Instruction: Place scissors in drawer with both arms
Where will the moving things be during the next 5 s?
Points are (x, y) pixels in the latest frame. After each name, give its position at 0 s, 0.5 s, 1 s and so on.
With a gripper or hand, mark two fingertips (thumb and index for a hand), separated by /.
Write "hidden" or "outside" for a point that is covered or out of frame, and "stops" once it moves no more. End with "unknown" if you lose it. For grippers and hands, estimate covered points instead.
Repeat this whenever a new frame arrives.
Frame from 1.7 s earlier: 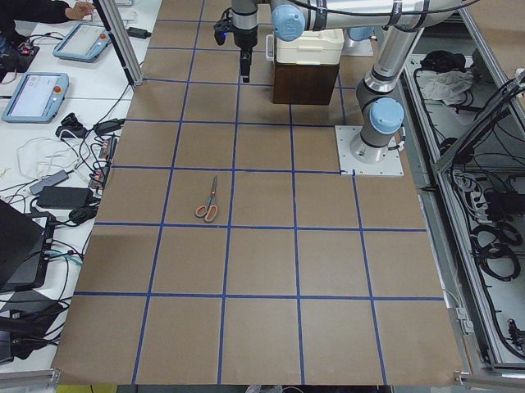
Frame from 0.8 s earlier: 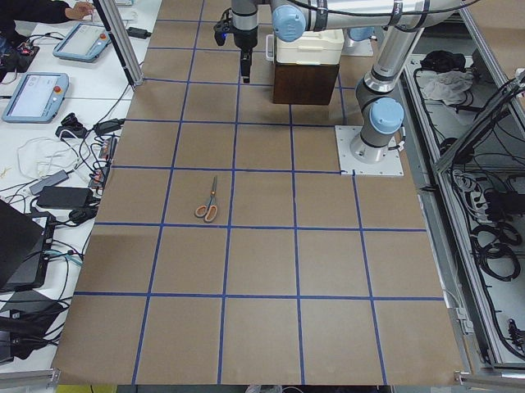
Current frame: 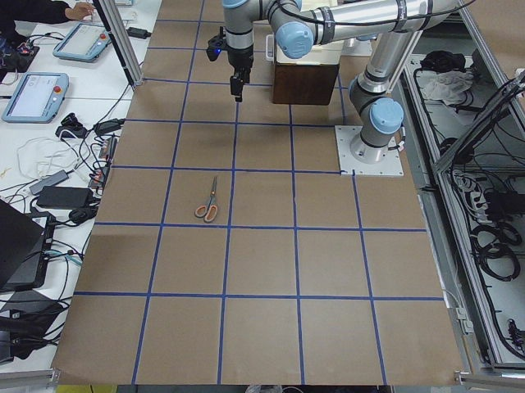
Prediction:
orange-handled scissors: (209, 202) (209, 202) (209, 202) (209, 202) (209, 202) (209, 202) (209, 202) (208, 200) (206, 196) (206, 187) (210, 172)
person's hand: (87, 8)/(93, 12) (87, 9)/(93, 13) (87, 9)/(93, 14) (84, 10)/(90, 15) (81, 10)/(85, 15) stops
robot's left gripper: (240, 99)/(246, 82) (230, 128)/(246, 113) (218, 158)/(241, 147) (212, 175)/(236, 168) (210, 189)/(234, 185) (204, 195)/(227, 195) (202, 197)/(224, 198) (203, 198)/(222, 200) (208, 197)/(215, 198) (205, 182)/(212, 183) (210, 159)/(218, 160)
robot's right gripper: (239, 14)/(233, 2) (247, 26)/(235, 17) (246, 35)/(232, 27) (246, 36)/(229, 30) (251, 37)/(233, 33) (255, 39)/(236, 38) (256, 41)/(237, 42) (259, 44)/(240, 48) (265, 47)/(246, 51) (267, 48)/(249, 52) (269, 48)/(251, 53)

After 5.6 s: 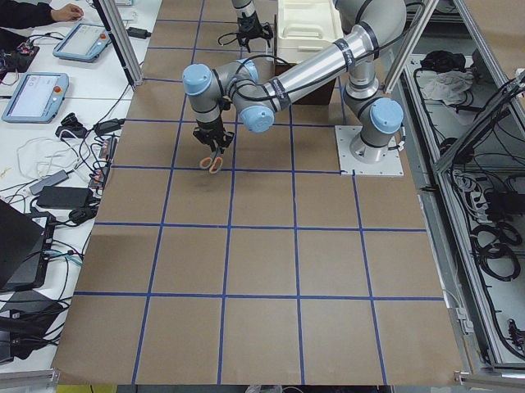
wooden drawer with white handle: (291, 53) (291, 53) (291, 53) (289, 53) (284, 54) (279, 54) (274, 54) (269, 54) (264, 54) (260, 54) (256, 54)
robot's right gripper: (269, 49)/(251, 53) (269, 49)/(251, 54) (269, 50)/(251, 55) (267, 52)/(249, 57) (264, 52)/(246, 57) (257, 54)/(238, 58) (252, 55)/(234, 59) (246, 55)/(228, 58) (240, 55)/(221, 58) (235, 55)/(216, 58) (232, 55)/(213, 57)

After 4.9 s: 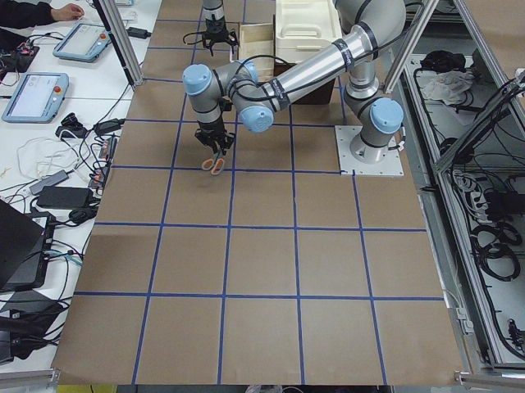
orange-handled scissors: (216, 156) (216, 156) (216, 156) (216, 156) (216, 156) (216, 153) (215, 145) (220, 118) (226, 88) (234, 64) (245, 53)
robot's left gripper: (218, 153)/(225, 154) (217, 153)/(225, 154) (217, 153)/(225, 154) (217, 152)/(225, 153) (217, 152)/(225, 153) (217, 151)/(224, 152) (216, 140)/(223, 141) (216, 115)/(223, 117) (223, 84)/(230, 85) (235, 60)/(242, 61) (246, 51)/(253, 53)
robot's right gripper: (233, 55)/(214, 57) (230, 55)/(211, 57) (229, 56)/(210, 57) (229, 56)/(210, 57) (229, 48)/(210, 47) (230, 26)/(211, 21) outside outside outside stops

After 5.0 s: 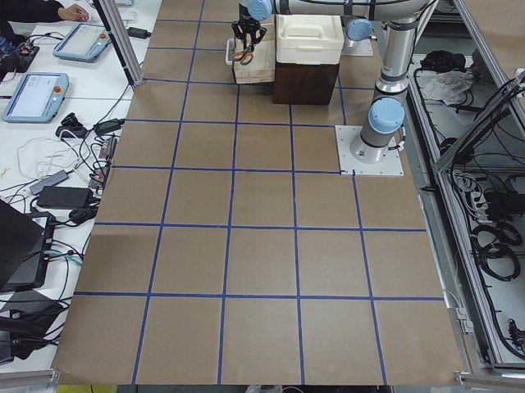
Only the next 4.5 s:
orange-handled scissors: (245, 52) (249, 53) (252, 54) (254, 55) (254, 58) stops
robot's left gripper: (247, 51)/(253, 53) (251, 50)/(257, 51) (254, 53)/(260, 54) (254, 53)/(261, 55) (252, 50)/(261, 52) (242, 43)/(252, 42) (228, 49)/(236, 41) (226, 65)/(230, 49) (234, 71)/(235, 55) (238, 75)/(238, 59)

